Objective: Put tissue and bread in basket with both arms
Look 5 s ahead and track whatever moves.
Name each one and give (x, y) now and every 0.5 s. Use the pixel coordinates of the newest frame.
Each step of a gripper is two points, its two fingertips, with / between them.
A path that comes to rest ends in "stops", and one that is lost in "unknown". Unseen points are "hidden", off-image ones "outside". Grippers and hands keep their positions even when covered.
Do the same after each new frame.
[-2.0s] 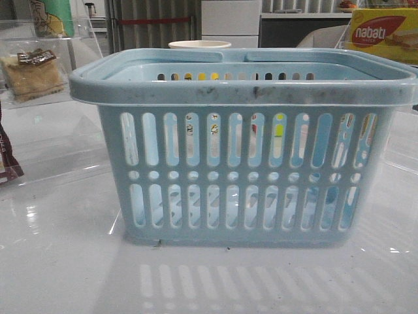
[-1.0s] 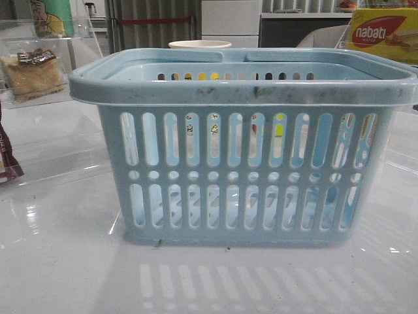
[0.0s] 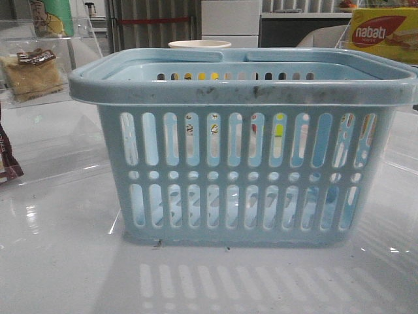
black tissue pack: (415, 102) (415, 102) (415, 102) (415, 102) (415, 102) (415, 102) hidden hidden (259, 87) (284, 171) (305, 203)
right gripper: outside outside outside outside (404, 52)/(416, 65) (402, 54)/(417, 65) outside outside (238, 51)/(276, 47) (234, 53)/(281, 53) outside

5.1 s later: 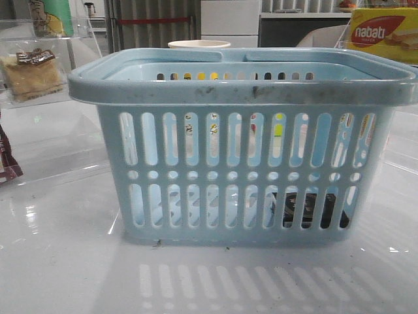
bread in clear wrapper: (33, 73) (33, 73) (33, 73) (36, 73) (38, 72) (40, 71) hidden hidden (181, 166) stops

